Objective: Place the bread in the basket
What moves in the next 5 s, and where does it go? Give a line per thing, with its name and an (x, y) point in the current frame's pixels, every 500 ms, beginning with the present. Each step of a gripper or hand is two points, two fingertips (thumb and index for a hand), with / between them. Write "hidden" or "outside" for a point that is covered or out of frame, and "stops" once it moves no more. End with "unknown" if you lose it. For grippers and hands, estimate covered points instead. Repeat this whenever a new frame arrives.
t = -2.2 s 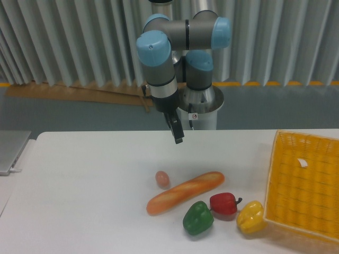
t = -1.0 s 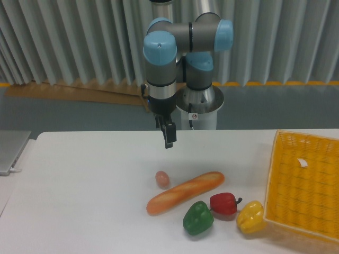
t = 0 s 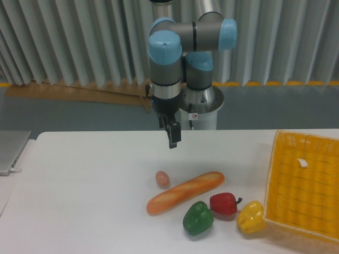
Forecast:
baguette bread: (185, 193) (185, 193) (185, 193) (185, 193) (184, 192) (177, 188) (174, 188) (178, 187) (193, 198) (208, 219) (208, 219)
brown egg: (162, 179) (162, 179) (162, 179) (162, 179) (162, 179) (161, 179) (159, 176) (157, 174) (156, 173) hidden (203, 173)
red bell pepper: (224, 204) (224, 204) (224, 204) (224, 202) (227, 185) (208, 154) (197, 149) stops
yellow bell pepper: (252, 217) (252, 217) (252, 217) (252, 215) (253, 192) (229, 158) (228, 162) (237, 169) stops
green bell pepper: (198, 219) (198, 219) (198, 219) (198, 219) (198, 219) (198, 219) (221, 213) (239, 204) (235, 195) (237, 195) (246, 196)
yellow woven basket: (306, 187) (306, 187) (307, 185) (310, 183) (313, 186) stops
human hand: outside outside outside (332, 134)/(328, 132) (279, 171)/(270, 181) (243, 152)/(230, 158) (243, 175)/(235, 184) (232, 189)/(227, 201) (185, 173)/(173, 184) (192, 181)/(179, 189) (256, 186)/(246, 201)
gripper: (173, 147)/(163, 128) (173, 147)/(163, 128) (173, 148)/(163, 129) (173, 147)/(163, 128) (174, 147)/(164, 129) (176, 148)/(165, 129) (177, 148)/(167, 129) (180, 148)/(169, 130) (182, 149)/(170, 130) stops

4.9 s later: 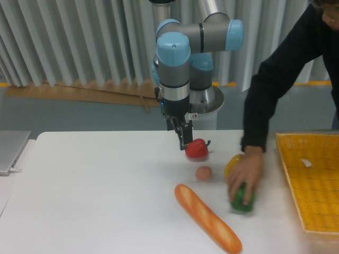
yellow bell pepper: (237, 168) (237, 166) (219, 155) stops
green bell pepper: (243, 197) (270, 189) (264, 188) (252, 185) (247, 183) stops
human hand: (256, 189)/(246, 205) (253, 160)/(248, 168) (248, 153)/(239, 160) (264, 154)/(255, 164) outside outside outside outside outside outside outside
gripper: (183, 149)/(171, 131) (185, 149)/(172, 131) (185, 149)/(173, 131) (189, 149)/(176, 131) (210, 158)/(186, 146) (225, 168)/(196, 168) (221, 181)/(191, 184) (219, 183)/(190, 186) (199, 177)/(170, 174) (212, 182)/(182, 183) (221, 189)/(191, 192)

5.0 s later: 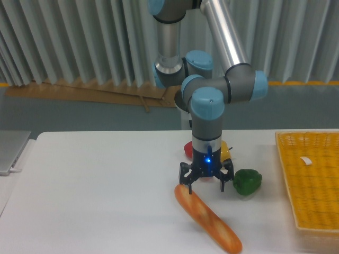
gripper: (221, 189)/(191, 192) (222, 195)/(192, 197) (224, 200)/(195, 205) (223, 204)/(195, 209) (219, 211)/(191, 216) (219, 212)/(191, 217) (224, 212)/(196, 217) (224, 212)/(196, 218) (224, 213)/(196, 218) (222, 214)/(195, 220) (223, 216)/(196, 221)

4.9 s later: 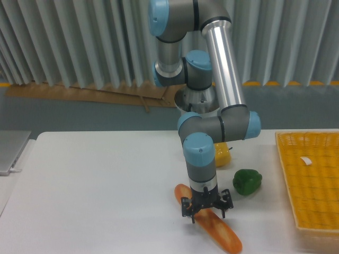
baguette bread: (208, 219) (209, 218) (210, 218) (209, 208) (208, 197) (218, 180) (237, 169) (258, 162) (278, 157) (299, 154) (312, 159)
gripper: (223, 216)/(195, 221) (219, 218)/(202, 221) (218, 218)/(205, 220) (214, 212)/(200, 212) (213, 198)/(199, 196) (221, 182)/(210, 175) (238, 171)/(230, 162) (258, 165)/(253, 155) (279, 162)/(275, 151) (298, 155)/(295, 145) (312, 162)/(309, 152)

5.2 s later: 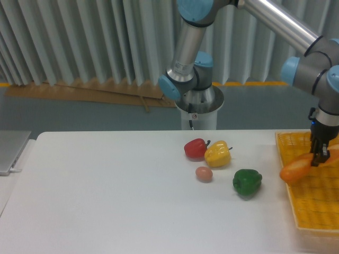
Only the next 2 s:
baguette bread: (315, 161) (318, 168) (317, 172) stops
gripper: (315, 165)/(313, 155) (321, 171)/(318, 159) (322, 172)/(312, 152) (304, 166)/(292, 146) (263, 154)/(252, 135)

